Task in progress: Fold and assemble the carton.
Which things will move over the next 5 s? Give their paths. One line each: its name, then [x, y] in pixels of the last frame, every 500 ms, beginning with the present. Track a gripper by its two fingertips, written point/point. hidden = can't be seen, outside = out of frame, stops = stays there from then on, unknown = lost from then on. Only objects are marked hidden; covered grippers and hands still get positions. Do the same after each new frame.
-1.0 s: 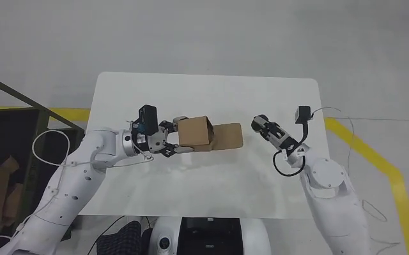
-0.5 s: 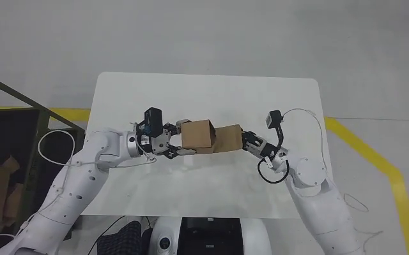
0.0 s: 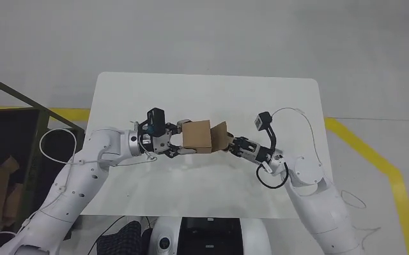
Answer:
robot's right gripper: [218, 138]/[218, 138] [220, 134]/[220, 137] [217, 136]/[217, 139] [215, 137]/[215, 140] [214, 138]/[214, 141] [211, 139]/[212, 142] [214, 135]/[215, 138] [217, 134]/[218, 137] [213, 134]/[214, 136] [216, 128]/[217, 132] [214, 132]/[214, 135]

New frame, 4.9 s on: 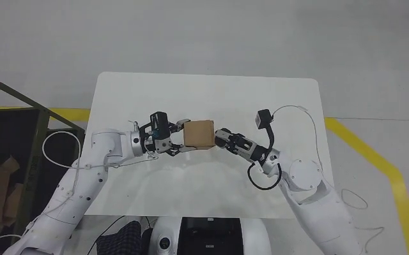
brown cardboard carton: [199, 135] [199, 133] [199, 133] [197, 135] [196, 138] [196, 141] [196, 144] stops
robot's left gripper: [191, 122]/[196, 150] [190, 121]/[196, 149] [190, 121]/[196, 149] [191, 120]/[196, 148] [191, 128]/[195, 153] [196, 134]/[199, 159] [191, 125]/[194, 162] [160, 101]/[174, 140] [141, 97]/[157, 132] [126, 90]/[146, 123] [116, 85]/[138, 115]
robot's right gripper: [215, 132]/[215, 134] [220, 125]/[220, 127] [216, 129]/[216, 129] [213, 131]/[213, 131] [235, 120]/[235, 120] [241, 127]/[240, 127] [237, 128]/[237, 129] [245, 123]/[245, 123] [282, 111]/[282, 111] [305, 106]/[305, 106] [302, 105]/[314, 103]

